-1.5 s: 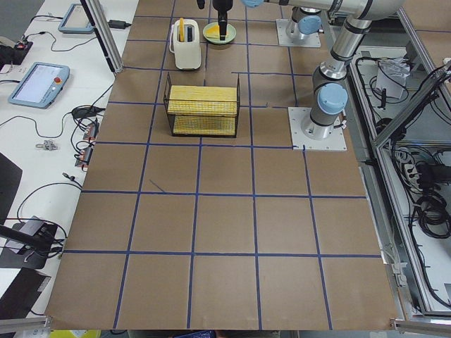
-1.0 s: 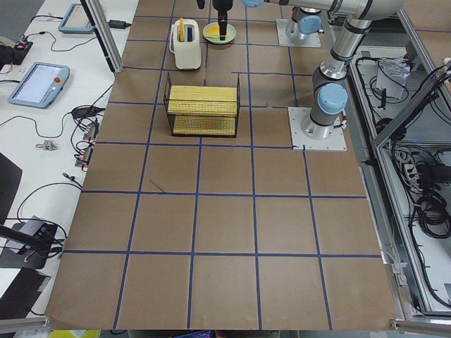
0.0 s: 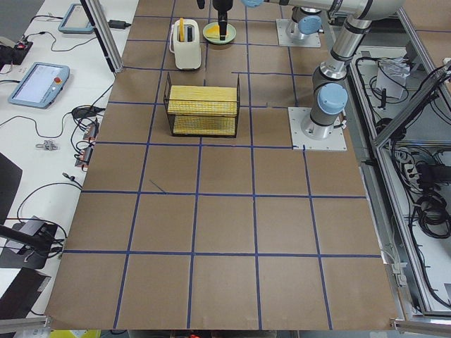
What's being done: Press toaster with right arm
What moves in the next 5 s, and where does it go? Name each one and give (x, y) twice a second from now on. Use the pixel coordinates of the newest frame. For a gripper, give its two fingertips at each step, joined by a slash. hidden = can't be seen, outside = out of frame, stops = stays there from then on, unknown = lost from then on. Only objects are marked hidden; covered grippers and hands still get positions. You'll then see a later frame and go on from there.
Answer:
left gripper: outside outside outside outside outside outside (187, 8)/(189, 8) (186, 11)/(189, 11) (186, 15)/(188, 15) (186, 17)/(188, 17) (186, 19)/(188, 19)

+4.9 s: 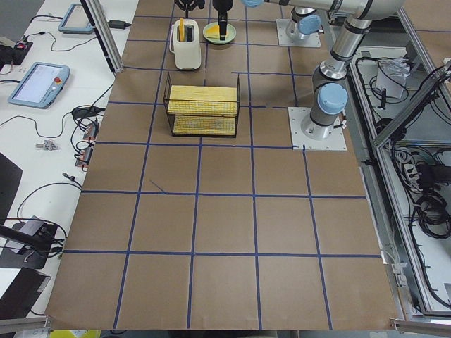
left gripper: (186, 18)/(188, 18) (186, 20)/(188, 20) (185, 22)/(188, 22) (185, 25)/(187, 25) (184, 27)/(186, 27) (184, 29)/(186, 29) stops

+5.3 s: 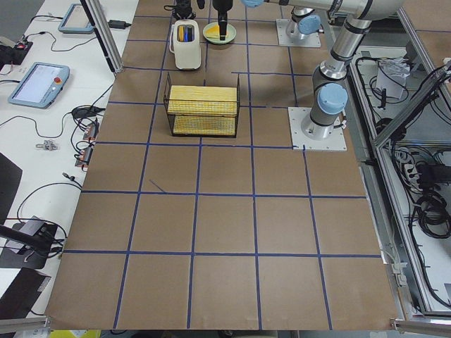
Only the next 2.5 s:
left gripper: (183, 32)/(185, 32) (185, 23)/(187, 23) (187, 15)/(188, 15) outside outside outside

